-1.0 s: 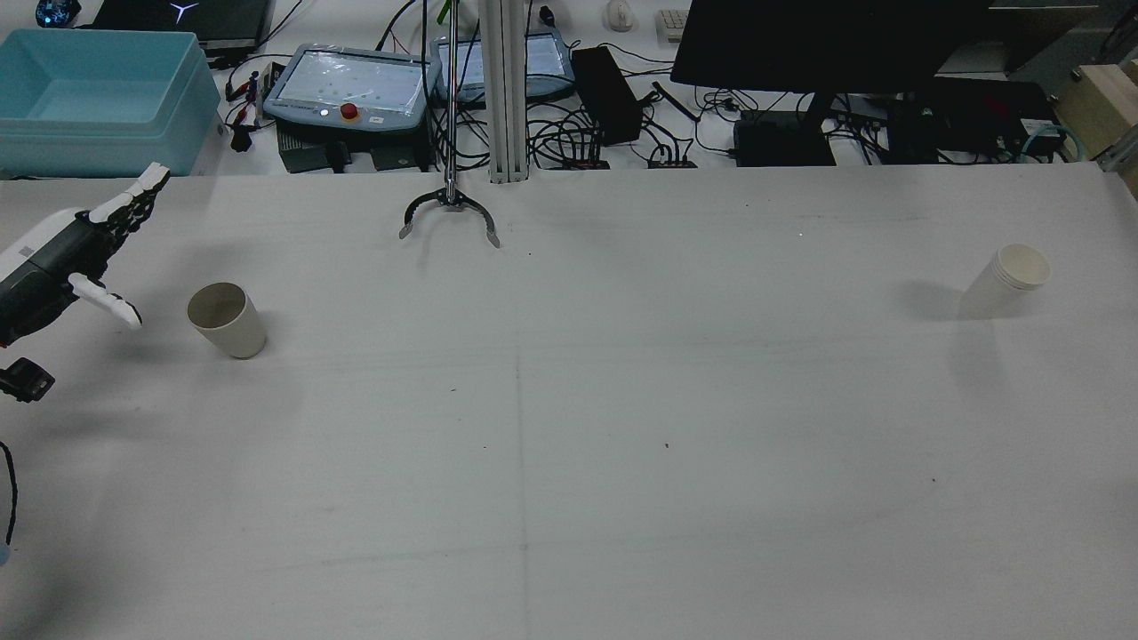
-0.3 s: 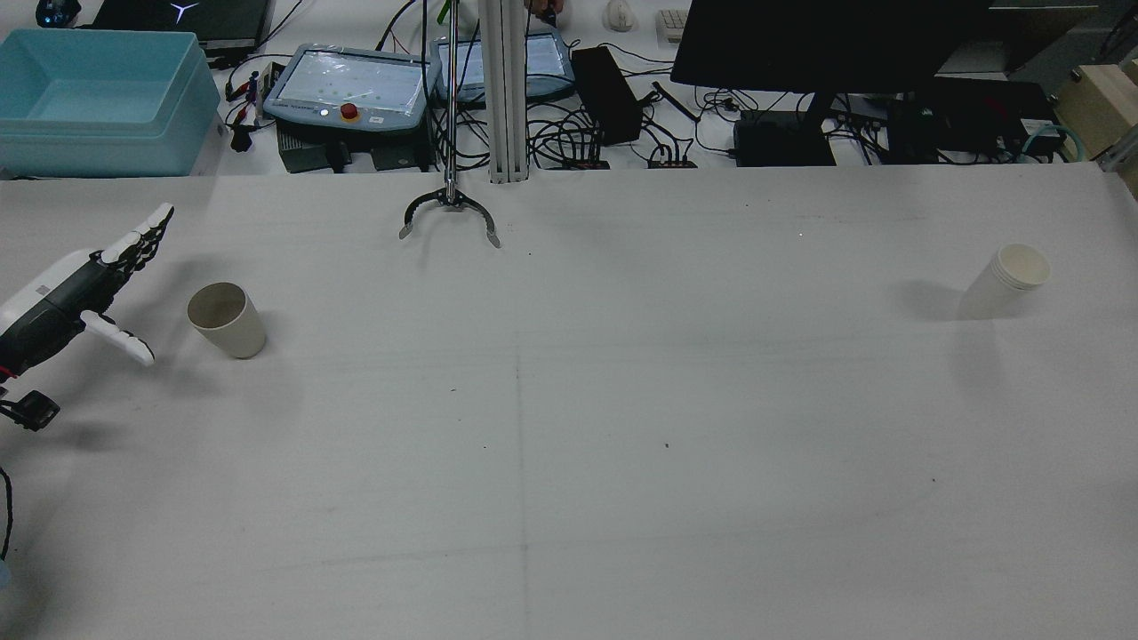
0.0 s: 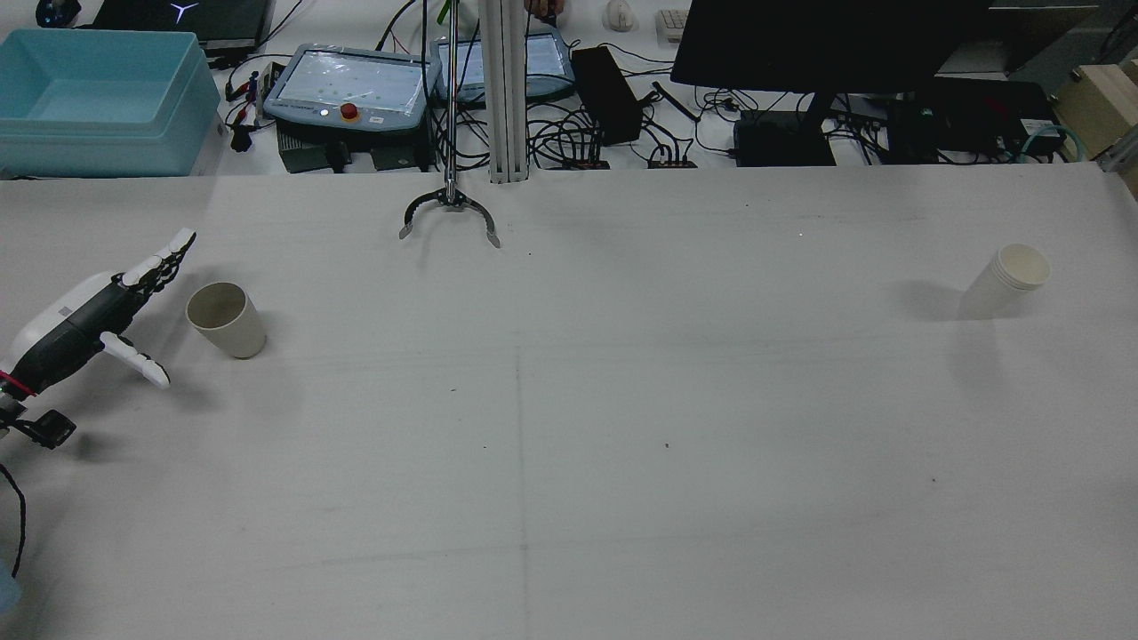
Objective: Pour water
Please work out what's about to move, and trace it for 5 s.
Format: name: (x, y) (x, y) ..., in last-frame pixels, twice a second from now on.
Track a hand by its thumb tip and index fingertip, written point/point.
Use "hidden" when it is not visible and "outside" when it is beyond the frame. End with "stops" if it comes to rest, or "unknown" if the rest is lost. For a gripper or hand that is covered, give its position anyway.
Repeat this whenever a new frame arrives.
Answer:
beige cup: (228, 320) (228, 320) (228, 320) (232, 316) (232, 316) (229, 315) (228, 314) (223, 304) (216, 285) (209, 266) (203, 253)
left robot hand: (167, 384)/(194, 233) (196, 392)/(221, 244) (220, 383)/(240, 235) (235, 373)/(254, 228) (239, 371)/(259, 229) (249, 370)/(257, 236) (252, 359)/(259, 242) (253, 332)/(259, 234) (247, 311)/(252, 209) (241, 290)/(244, 185) (236, 275)/(240, 168)

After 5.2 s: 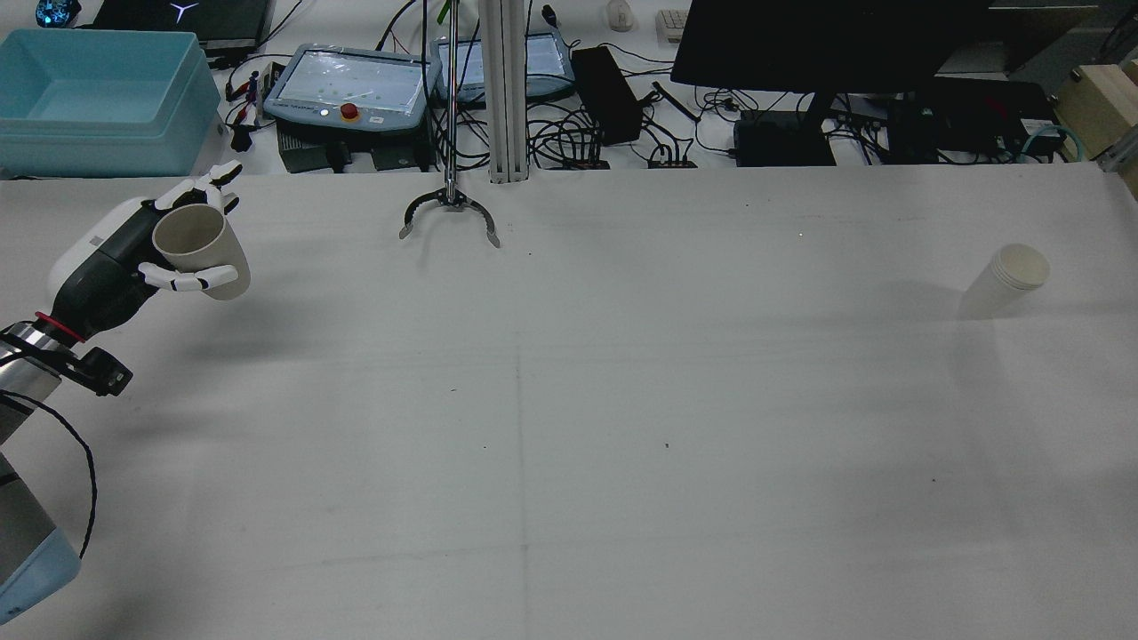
beige cup: (201, 251) (193, 246) (189, 247) (97, 255) (35, 265) (24, 267) (25, 268) stops
left robot hand: (235, 272)/(240, 164) (228, 269)/(234, 157) (224, 270)/(228, 158) (134, 279)/(143, 160) (67, 288)/(76, 164) (54, 290)/(65, 166) (56, 291)/(66, 168) (58, 293)/(69, 170) (63, 297)/(72, 177) stops
right robot hand: outside outside outside (1045, 270)/(1062, 196) (999, 304)/(1017, 225) (1008, 316)/(1029, 242) (1017, 315)/(1037, 244) (1026, 313)/(1044, 244) (1004, 307)/(1020, 240) (989, 303)/(1004, 240) (982, 302)/(995, 242)

